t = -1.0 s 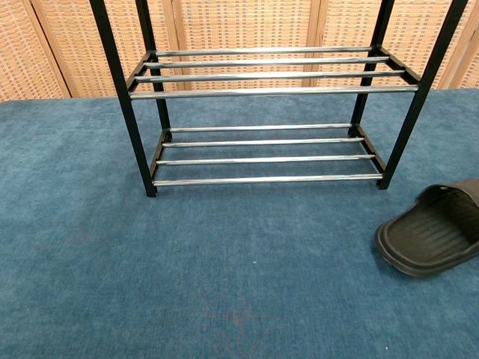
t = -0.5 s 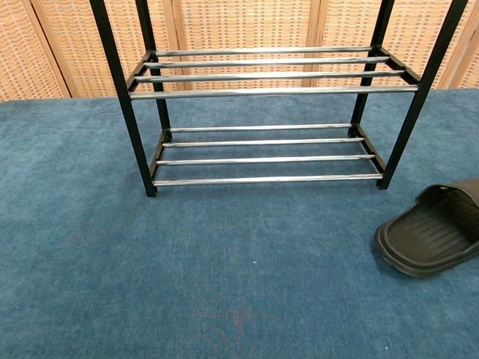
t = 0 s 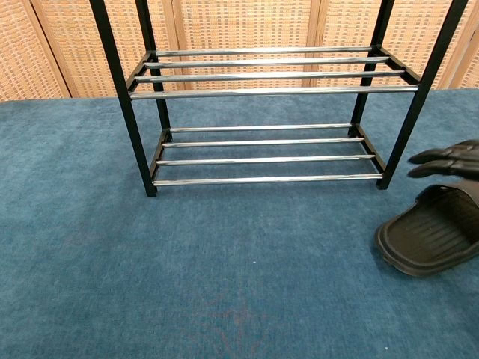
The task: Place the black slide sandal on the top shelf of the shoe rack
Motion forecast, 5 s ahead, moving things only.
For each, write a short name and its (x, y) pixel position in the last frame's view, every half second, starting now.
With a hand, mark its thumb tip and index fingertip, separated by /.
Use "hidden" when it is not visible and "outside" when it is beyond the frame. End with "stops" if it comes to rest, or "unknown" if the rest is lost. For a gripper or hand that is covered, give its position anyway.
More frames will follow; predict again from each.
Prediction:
black slide sandal: (449, 224) (449, 224) (448, 223) (444, 220) (436, 228) (444, 254) (455, 191) (379, 141) (315, 84) (293, 57) (286, 54)
black and white robot hand: (478, 247)/(408, 174) (443, 280)/(359, 209) (445, 270)/(369, 215) (444, 265)/(372, 216) (459, 274)/(367, 223) (478, 329)/(368, 272) (478, 288)/(402, 254) (419, 196)/(323, 187) (352, 123)/(261, 122) (321, 87)/(242, 84) (320, 73)/(241, 69)

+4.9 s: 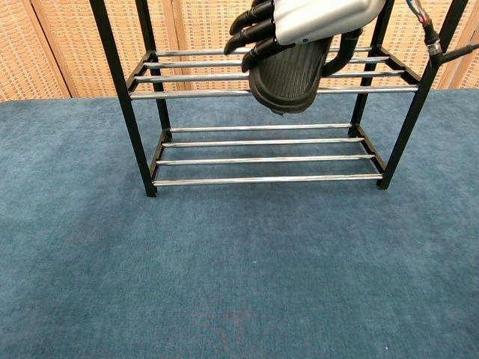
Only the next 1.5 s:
black slide sandal: (288, 52) (275, 59) stops
black and white robot hand: (320, 74)/(243, 70) (318, 69)/(234, 65) (345, 93)/(245, 71) (454, 59)/(397, 22)

